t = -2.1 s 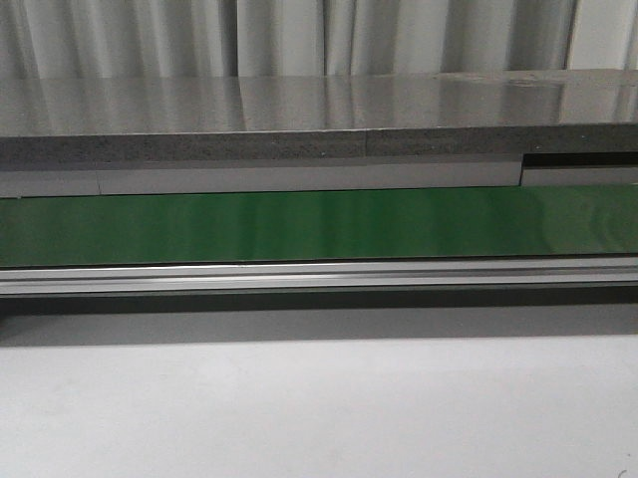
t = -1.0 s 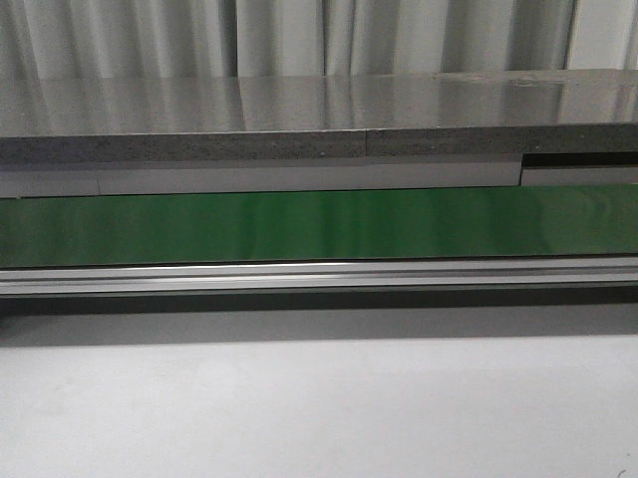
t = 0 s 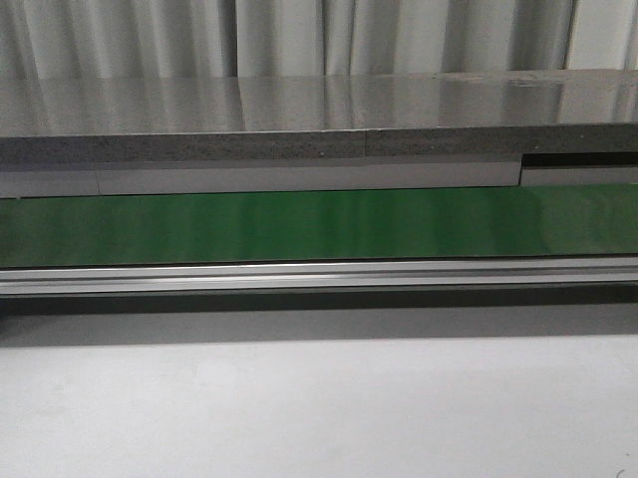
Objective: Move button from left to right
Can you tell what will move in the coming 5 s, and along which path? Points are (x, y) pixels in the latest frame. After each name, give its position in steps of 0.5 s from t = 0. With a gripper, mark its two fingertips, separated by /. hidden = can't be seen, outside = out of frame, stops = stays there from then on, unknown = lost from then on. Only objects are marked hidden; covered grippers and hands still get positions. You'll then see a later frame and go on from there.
yellow-capped black push button: hidden (10, 209) (26, 212) (70, 212) (118, 211) (163, 210) (213, 208) (261, 207) (310, 205) (358, 204) (407, 203)
robot's right gripper: outside outside outside outside outside outside outside outside outside outside (549, 78)/(628, 104)

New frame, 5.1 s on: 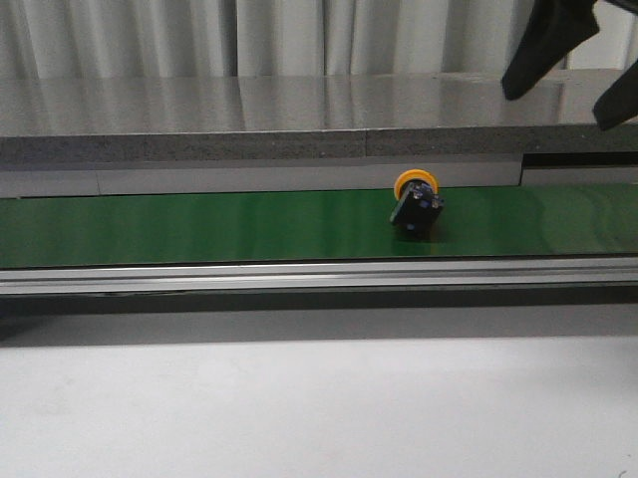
yellow-capped black push button: (417, 203) (469, 203) (467, 201) (606, 147) hidden hidden hidden hidden hidden hidden hidden
robot's right gripper: (527, 88)/(602, 113) (456, 159)/(521, 179) (469, 203)/(500, 212) (605, 157)/outside outside outside outside outside outside outside outside

